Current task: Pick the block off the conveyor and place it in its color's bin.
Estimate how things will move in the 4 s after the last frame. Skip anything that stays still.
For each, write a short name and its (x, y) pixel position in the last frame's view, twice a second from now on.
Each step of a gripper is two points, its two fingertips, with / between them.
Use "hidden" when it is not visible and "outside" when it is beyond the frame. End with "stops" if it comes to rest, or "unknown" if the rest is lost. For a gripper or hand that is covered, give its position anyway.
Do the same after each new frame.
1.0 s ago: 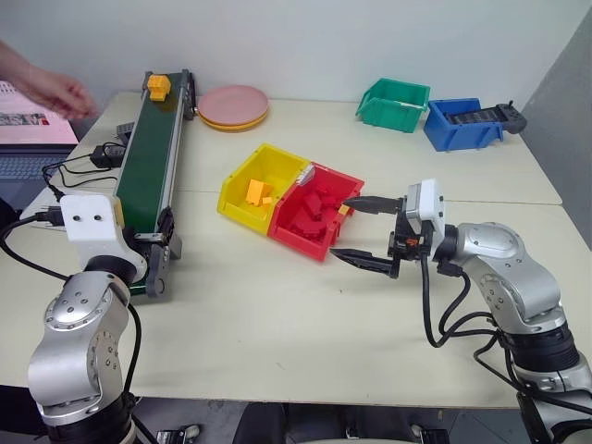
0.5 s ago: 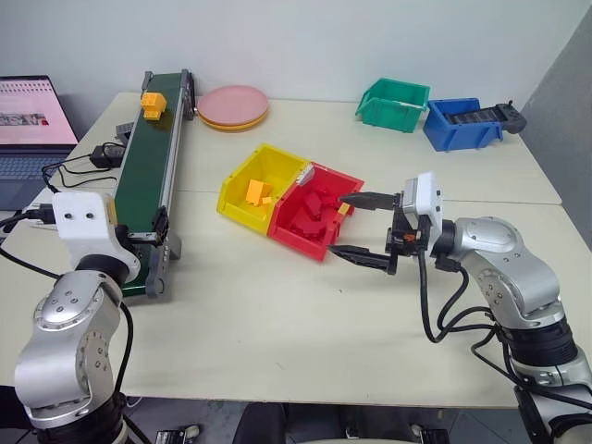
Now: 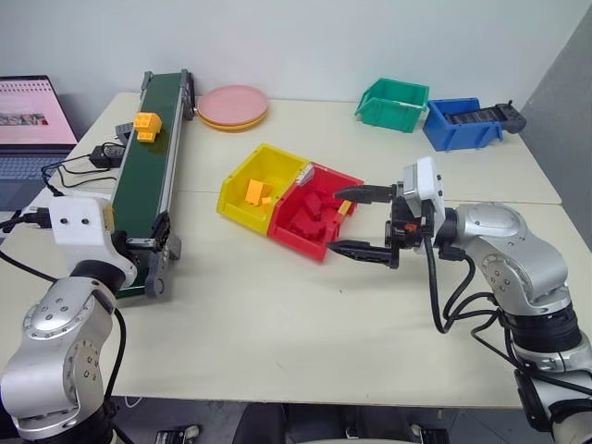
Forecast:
yellow toy block: (147, 127) (142, 151) (132, 181) (125, 215) (128, 236) (162, 190) (201, 189) (240, 189) (264, 189)
left gripper: (94, 212)/(166, 213) (79, 209)/(150, 212) (77, 207)/(148, 214) (80, 213)/(143, 219) (109, 221)/(147, 223) (141, 173)/(181, 177) (164, 167)/(209, 177) (188, 162)/(236, 177) (202, 158)/(253, 178)
right gripper: (334, 194)/(326, 244) (330, 195)/(325, 248) (330, 199)/(325, 253) (329, 206)/(325, 259) (330, 205)/(326, 260) (338, 197)/(333, 252) (351, 190)/(340, 242) (364, 182)/(347, 232) (372, 178)/(352, 226)

